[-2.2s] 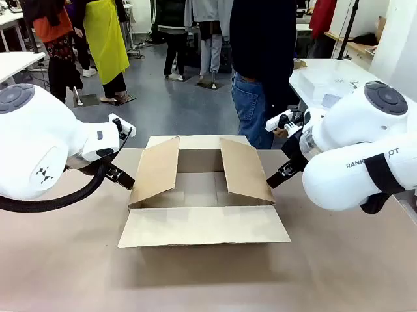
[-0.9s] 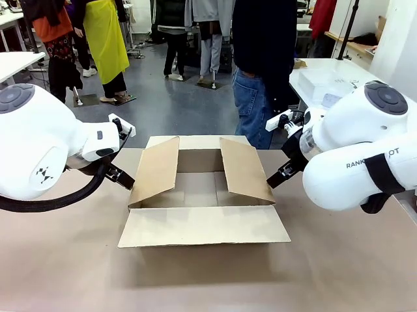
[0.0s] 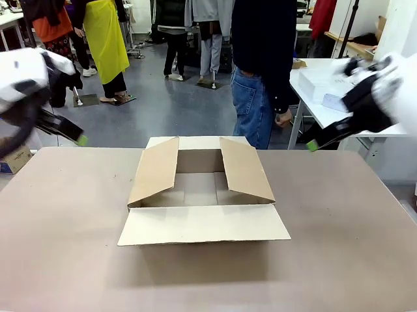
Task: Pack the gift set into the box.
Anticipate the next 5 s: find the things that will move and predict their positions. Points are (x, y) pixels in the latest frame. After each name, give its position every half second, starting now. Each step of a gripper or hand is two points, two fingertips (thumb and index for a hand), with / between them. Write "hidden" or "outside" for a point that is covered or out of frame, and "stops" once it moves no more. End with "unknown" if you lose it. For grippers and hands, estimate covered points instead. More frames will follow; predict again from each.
hand on the right: outside outside outside (338, 70)/(344, 72) (329, 72)/(336, 72) (314, 73)/(321, 74) (313, 74)/(321, 75) outside outside (317, 73)/(324, 74) (315, 74)/(321, 76)
robot's left gripper: (77, 139)/(50, 128) outside outside outside (93, 164)/(78, 160) (94, 161)/(79, 158) (178, 186)/(144, 180) (192, 177)/(155, 175) (183, 162)/(144, 162) (188, 155)/(154, 154) (192, 165)/(161, 161)
robot's right gripper: (341, 139)/(316, 145) outside outside (399, 152)/(390, 127) (289, 158)/(262, 161) (282, 163)/(253, 165) stops

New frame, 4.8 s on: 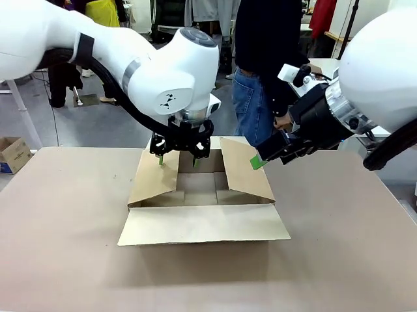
hand on the left: (290, 124)/(283, 128) (284, 126)/(278, 130) (278, 128)/(272, 133) (283, 127)/(277, 131) (288, 124)/(282, 129) (285, 126)/(279, 130) (285, 125)/(279, 129) outside outside outside (286, 123)/(280, 128)
hand on the right: (315, 74)/(321, 76) outside outside outside (334, 72)/(343, 70) (331, 77)/(341, 77) (330, 75)/(341, 73) outside (337, 79)/(355, 78) outside outside
robot's left gripper: (194, 165)/(163, 162) (182, 161)/(151, 155) (175, 160)/(144, 152) (164, 148)/(131, 140) (139, 135)/(103, 126) (116, 150)/(79, 146) (109, 169)/(73, 172) (111, 163)/(76, 164) stops
robot's right gripper: (282, 162)/(254, 165) (282, 162)/(254, 165) (282, 162)/(254, 165) (282, 162)/(254, 165) (282, 162)/(254, 165) (282, 162)/(254, 165) (282, 162)/(254, 165) (242, 164)/(206, 176) (241, 168)/(204, 181) (251, 168)/(217, 175) (242, 168)/(209, 172)

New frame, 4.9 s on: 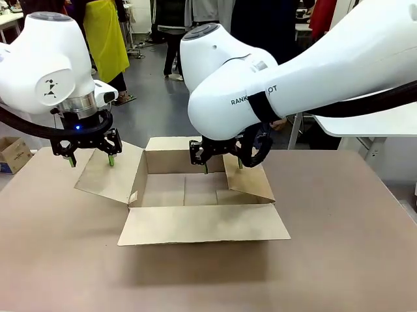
translucent plastic basket: hidden hidden hidden (321, 51) (301, 64) (281, 76) (275, 81) (265, 84) (234, 90) (204, 138) (199, 165)
gray zippered pencil case: hidden hidden hidden (327, 49) (307, 61) (286, 74) (279, 80) (265, 84) (228, 89) (197, 141) (192, 173)
white digital clock: hidden hidden hidden hidden hidden (267, 69) (261, 74) (251, 75) (226, 78) (194, 121) (187, 150)
white markers with black caps: hidden hidden hidden hidden hidden hidden hidden hidden (257, 97) (236, 143) (230, 169)
hand on the left: (286, 123)/(280, 128) outside outside (326, 50)/(323, 61) (291, 56)/(290, 69) (256, 61)/(257, 77) (246, 65)/(248, 82) (229, 66)/(231, 84) (195, 67)/(189, 76) (157, 110)/(149, 121) (170, 115)/(169, 127)
hand on the right: outside outside outside (312, 40)/(309, 44) (309, 50)/(310, 55) (307, 61)/(311, 66) (304, 63)/(307, 70) (298, 67)/(301, 75) (278, 76)/(282, 89) (253, 121)/(261, 134) (241, 124)/(242, 132)
robot's right gripper: (240, 167)/(208, 171) (244, 169)/(212, 174) (254, 160)/(223, 169) (275, 144)/(244, 157) (301, 143)/(268, 153) (317, 171)/(284, 170) stops

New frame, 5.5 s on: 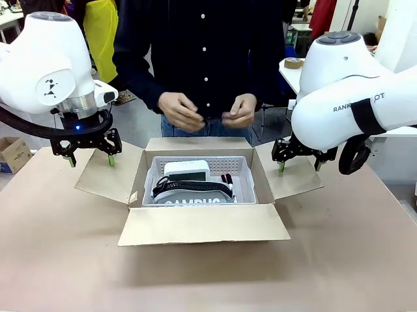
hand on the left: (197, 109)/(203, 120) outside outside outside outside outside (129, 125)/(141, 133) (98, 134)/(114, 146) (149, 161)/(152, 175) (144, 192)/(124, 220) (153, 177)/(134, 198)
hand on the right: (233, 114)/(223, 116) (246, 140)/(251, 148) (248, 141)/(253, 148) (247, 140)/(252, 147) (247, 141)/(251, 148) (250, 143)/(254, 150) (261, 135)/(271, 144) (303, 123)/(287, 140) (245, 152)/(251, 156) (242, 152)/(263, 159) (223, 153)/(239, 156)
robot's left gripper: (110, 163)/(75, 164) (108, 160)/(73, 163) (34, 145)/(20, 165) (46, 141)/(29, 159) (14, 138)/(14, 163) outside/(5, 162) (1, 136)/(6, 162) stops
robot's right gripper: (316, 168)/(283, 168) (314, 169)/(282, 166) (314, 168)/(282, 165) (313, 168)/(281, 164) (322, 164)/(291, 156) (376, 166)/(367, 140) (385, 179)/(386, 148) (390, 173)/(392, 141) stops

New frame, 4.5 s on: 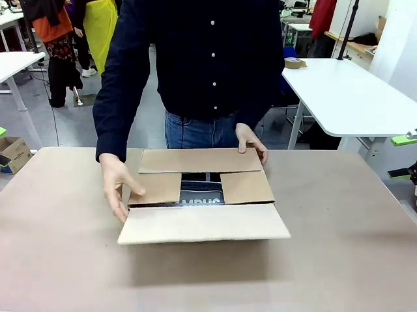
hand on the left: (144, 192)/(124, 220) (153, 177)/(134, 198) (171, 155)/(150, 165) (182, 149)/(159, 158) (184, 149)/(161, 159) (184, 149)/(161, 159) (184, 149)/(161, 159) (184, 149)/(161, 159) (184, 149)/(161, 159) (184, 148)/(162, 158) (187, 144)/(168, 151)
hand on the right: (242, 152)/(263, 159) (223, 153)/(239, 156) (230, 169)/(246, 177) (237, 173)/(252, 187) (233, 155)/(247, 171) (232, 150)/(246, 166) (232, 150)/(246, 166) (232, 150)/(246, 166) (232, 150)/(246, 165) (232, 149)/(245, 163) (233, 143)/(237, 155)
robot's left gripper: (1, 137)/(7, 163) (1, 137)/(7, 163) (1, 137)/(7, 163) (1, 137)/(7, 163) (19, 143)/(30, 159) (93, 161)/(108, 154) (116, 152)/(127, 139) (147, 165)/(153, 138) (163, 181)/(169, 154) (182, 186)/(184, 162) (187, 192)/(187, 169)
robot's right gripper: (390, 174)/(392, 142) (390, 174)/(392, 142) (391, 174)/(392, 142) (391, 174)/(392, 142) (363, 169)/(364, 145) (271, 176)/(275, 180) (254, 159)/(259, 172) (230, 144)/(237, 166) (224, 154)/(227, 177) (218, 166)/(220, 189) (222, 170)/(224, 193)

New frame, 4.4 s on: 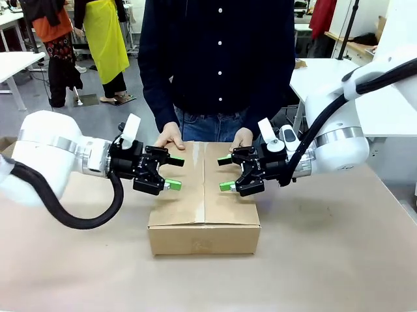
brown tape roll: (293, 63) (293, 63) (293, 63) (293, 63) (293, 63) (295, 62) (294, 61) (254, 68) (226, 78) (218, 100) (211, 117)
hand on the left: (184, 149)/(161, 159) (186, 145)/(167, 153) (189, 140)/(173, 146) (191, 136)/(179, 140) (210, 140)/(201, 143) (229, 139)/(222, 142) (241, 115)/(235, 120) (231, 83)/(231, 90) (204, 58)/(207, 66) (206, 95)/(199, 99) (213, 188)/(202, 191)
hand on the right: (232, 150)/(246, 165) (233, 144)/(239, 157) (233, 138)/(231, 148) (234, 133)/(223, 140) (264, 94)/(263, 96) (289, 61)/(297, 59) (288, 57)/(295, 53) (252, 62)/(252, 56) (227, 64)/(228, 70) (220, 79)/(226, 94) (216, 98)/(221, 113)

